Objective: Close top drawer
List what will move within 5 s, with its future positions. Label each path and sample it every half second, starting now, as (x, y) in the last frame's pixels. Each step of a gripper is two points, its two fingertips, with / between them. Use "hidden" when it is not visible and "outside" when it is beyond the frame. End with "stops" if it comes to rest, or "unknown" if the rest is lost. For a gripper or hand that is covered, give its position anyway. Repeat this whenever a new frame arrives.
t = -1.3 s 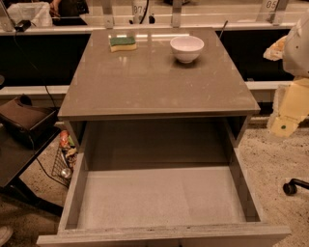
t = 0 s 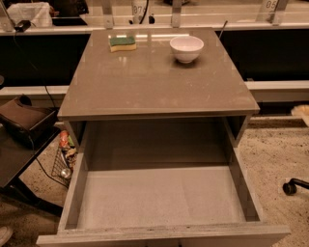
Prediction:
grey drawer with black handle: (162, 187) (162, 187) (162, 187) (162, 187) (162, 187) (162, 187) (162, 187) (162, 187) (162, 180) (162, 180) (160, 169)
robot gripper with yellow fingers: outside outside outside outside outside outside outside outside (188, 236)/(199, 243) (189, 231)/(195, 242) (188, 220)/(193, 234)

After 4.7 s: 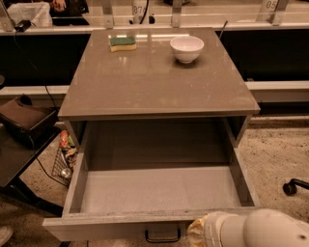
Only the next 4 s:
grey drawer with black handle: (162, 180) (160, 167) (159, 159) (158, 153) (158, 148) (158, 144) (157, 143) stops
robot gripper with yellow fingers: (189, 229)/(194, 242) (187, 216)/(193, 230) (185, 202)/(190, 215) (181, 186)/(185, 198) (176, 168)/(178, 179) (176, 160)/(178, 172) (177, 155)/(178, 167) (177, 152)/(178, 164) (177, 151)/(178, 163)

